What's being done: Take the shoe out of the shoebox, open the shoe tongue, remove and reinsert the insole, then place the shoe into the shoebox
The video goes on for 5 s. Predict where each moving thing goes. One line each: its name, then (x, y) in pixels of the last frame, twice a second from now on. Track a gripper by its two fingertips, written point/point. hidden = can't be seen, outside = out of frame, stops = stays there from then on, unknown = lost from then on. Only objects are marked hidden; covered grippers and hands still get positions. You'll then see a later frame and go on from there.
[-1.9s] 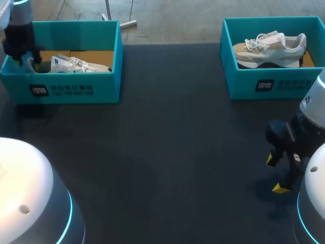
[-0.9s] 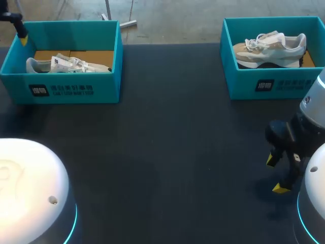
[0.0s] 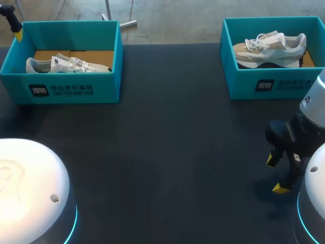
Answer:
robot's right gripper: (276, 191)/(270, 167) (276, 189)/(270, 168) (276, 191)/(270, 167) (287, 176)/(284, 155) (294, 150)/(298, 133) (290, 149)/(298, 134) (292, 116)/(305, 104) (292, 108)/(304, 97) (292, 107)/(305, 97) (299, 77)/(318, 69) (297, 58)/(317, 51)

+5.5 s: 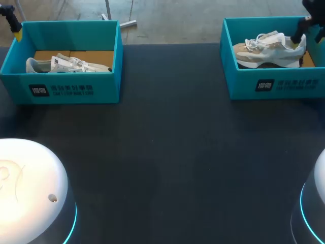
robot's right gripper: (294, 48)/(315, 42) (296, 46)/(318, 39) (290, 40)/(314, 33) (289, 37)/(311, 31) (293, 39)/(310, 35) (294, 42)/(309, 39) (295, 45)/(310, 42) (296, 49)/(310, 46) (296, 51)/(308, 49) (294, 54)/(310, 51) (298, 55)/(304, 54)

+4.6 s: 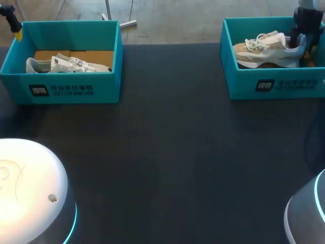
beige and white sneaker: (271, 51) (270, 51) (271, 45) (276, 33) (280, 26) (285, 14) (282, 8) (270, 24) (263, 39) (263, 43) (252, 68)
robot's right gripper: (294, 54)/(309, 52) (299, 54)/(304, 54) (303, 43)/(307, 42) (313, 32)/(317, 31) (319, 27)/(323, 26) outside outside (315, 27)/(321, 26) (310, 45)/(316, 44) (312, 46)/(317, 45) (300, 72)/(306, 72)

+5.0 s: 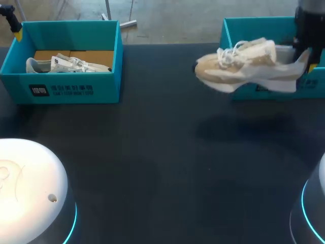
beige and white sneaker: (252, 68) (229, 105) (224, 107) (211, 122) (192, 145) (180, 154) (170, 161) (168, 162) stops
robot's right gripper: (300, 72)/(306, 72) (277, 107)/(282, 107) (271, 112)/(276, 112) (257, 124)/(263, 124) (241, 145)/(246, 145) (224, 156)/(229, 156) (217, 163)/(222, 163) (216, 166)/(221, 166) (214, 167)/(219, 167) (206, 167)/(221, 166) (196, 161)/(224, 160)

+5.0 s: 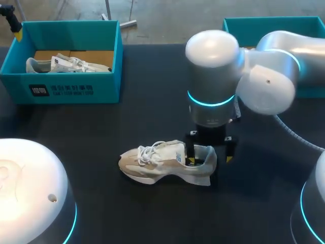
robot's right gripper: (196, 161)/(224, 160) (207, 156)/(235, 150) (215, 149)/(238, 140) (224, 150)/(242, 143) (234, 150)/(254, 142) (235, 155)/(256, 144) (246, 160)/(255, 143) (253, 165)/(256, 143) (258, 172)/(260, 150) (256, 173)/(258, 150) (252, 174)/(254, 150)

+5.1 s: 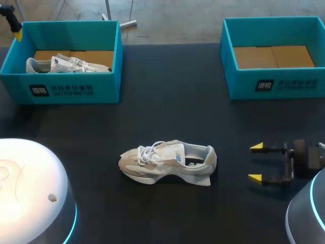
robot's right gripper: (248, 176)/(250, 152) (236, 178)/(239, 155) (231, 179)/(234, 156) (217, 178)/(220, 155) (210, 176)/(212, 153) (208, 176)/(209, 152) (205, 178)/(207, 154) (201, 178)/(203, 154) (199, 178)/(201, 155) (198, 178)/(199, 154) (195, 178)/(197, 154)

